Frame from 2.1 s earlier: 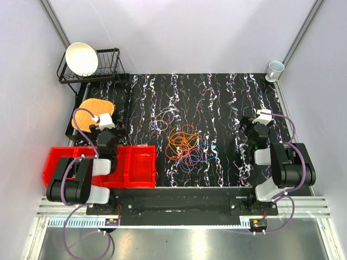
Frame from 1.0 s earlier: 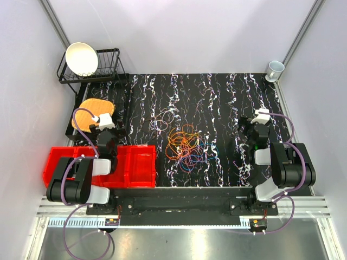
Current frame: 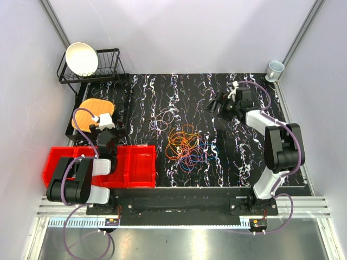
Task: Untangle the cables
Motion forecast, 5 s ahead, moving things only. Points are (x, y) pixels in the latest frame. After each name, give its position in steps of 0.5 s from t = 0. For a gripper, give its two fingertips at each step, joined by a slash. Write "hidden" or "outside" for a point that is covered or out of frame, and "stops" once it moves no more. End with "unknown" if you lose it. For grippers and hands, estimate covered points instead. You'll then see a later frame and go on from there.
orange cable: (181, 143) (181, 143) (181, 143) (181, 143) (181, 142) (182, 140) (187, 119) (181, 114) (175, 129) (176, 122) (174, 106)
robot's left gripper: (102, 126)/(120, 122) (103, 127)/(121, 123) (101, 116)/(120, 111) (146, 109)/(160, 109) (179, 129)/(189, 133) (185, 134)/(186, 134) (186, 91)/(186, 91) (179, 117)/(179, 117) (178, 114)/(178, 114) (177, 103)/(177, 103) (170, 84)/(170, 84)
robot's right gripper: (205, 109)/(216, 116) (193, 120)/(204, 125) (189, 123)/(201, 127) (198, 121)/(212, 126) (213, 117)/(227, 126) (211, 117)/(224, 126) (211, 120)/(224, 128) (204, 117)/(215, 125) (197, 118)/(203, 124) (187, 120)/(195, 125) (191, 131)/(194, 132)

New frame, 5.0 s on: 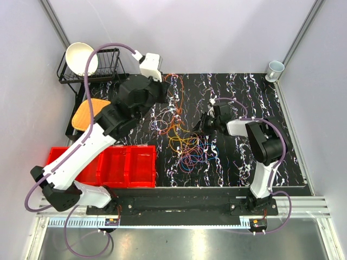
orange cable: (173, 105) (165, 102) (150, 104) (131, 111) (130, 119) (133, 138) (137, 147) (141, 158) (142, 164) stops
yellow cable: (182, 140) (187, 135) (196, 130) (199, 130) (201, 131) (201, 131) (201, 131) (201, 131) stops
robot's left gripper: (169, 83)/(169, 83) (159, 82)/(159, 82) (112, 79)/(113, 79) (94, 86)/(94, 86) (105, 99)/(105, 99) (117, 116)/(117, 116) (129, 128)/(129, 128) (135, 134)/(135, 134) (134, 145)/(134, 145) (136, 154)/(138, 154) (135, 140)/(150, 138)
robot's right gripper: (191, 131)/(193, 132) (193, 133)/(193, 133) (229, 123)/(229, 123) (231, 128)/(231, 128) (228, 130)/(228, 130) (227, 130)/(227, 130) (226, 130)/(226, 130) (225, 129)/(225, 129) (225, 129)/(225, 129) (224, 130)/(224, 130) (220, 125)/(220, 125)

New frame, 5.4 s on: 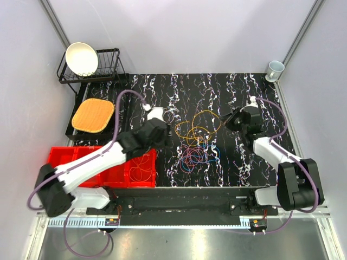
pink cable: (192, 157) (192, 157) (192, 157) (189, 148) (170, 138) (164, 138) (164, 140) stops
blue cable: (200, 157) (200, 157) (200, 157) (199, 155) (197, 150) stops
robot's left gripper: (159, 140)/(173, 141) (184, 152)/(197, 156) (186, 152)/(194, 155) (191, 133)/(191, 133) (161, 95)/(161, 95) (170, 110)/(170, 110) (160, 121)/(161, 121) (155, 125)/(172, 127) (162, 134)/(176, 137) (163, 134)/(175, 135) (166, 137)/(177, 138)
robot's right gripper: (220, 118)/(220, 118) (221, 122)/(221, 122) (220, 122)/(220, 122) (220, 123)/(220, 123) (219, 124)/(220, 124) (216, 121)/(221, 126) (215, 121)/(220, 126) (214, 121)/(219, 125) stops

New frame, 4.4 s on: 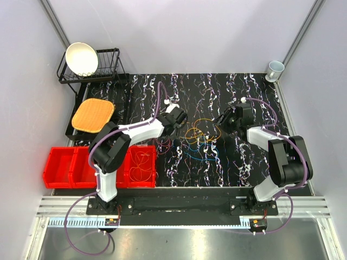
pink cable: (163, 142) (163, 142) (163, 142) (163, 142) (163, 142) (163, 139) (165, 140) (167, 132) (156, 114) (130, 106) (107, 119)
robot's left gripper: (163, 134)/(175, 135) (166, 137)/(177, 138) (164, 137)/(176, 137) (161, 138)/(174, 137) (163, 138)/(174, 137) (168, 136)/(168, 136) (177, 137)/(177, 137) (179, 126)/(179, 126) (158, 101)/(158, 101) (126, 63)/(126, 63) (84, 69)/(84, 69)

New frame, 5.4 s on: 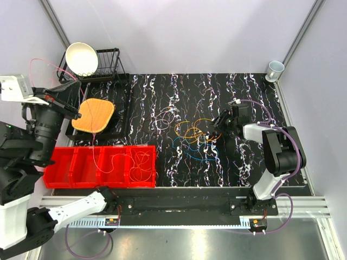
pink cable: (92, 132) (102, 150) (115, 162) (117, 165) (117, 166) stops
robot's left gripper: (81, 80)/(81, 80) (97, 101)/(97, 101) (113, 122)/(113, 122) (116, 139)/(116, 139) (116, 149)/(116, 149) (119, 153)/(119, 153) (124, 156)/(124, 156) (120, 163)/(131, 151) (115, 150)/(127, 139) (131, 138)/(146, 130) (163, 128)/(177, 127)

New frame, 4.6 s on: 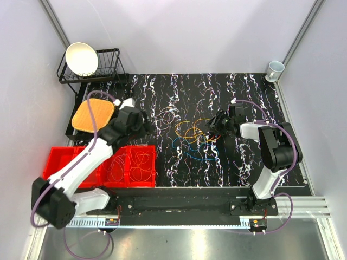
blue cable: (196, 149) (196, 149) (196, 149) (196, 149) (196, 149) (196, 149) (196, 150) (188, 154) (182, 157) stops
robot's left gripper: (141, 133)/(155, 128) (174, 131)/(187, 131) (187, 137)/(198, 139) (186, 144)/(198, 147) (186, 148)/(195, 149) (187, 146)/(196, 147) (189, 147)/(191, 147) (181, 142)/(181, 142) (170, 145)/(185, 148) (178, 147)/(190, 150) (179, 145)/(191, 147)

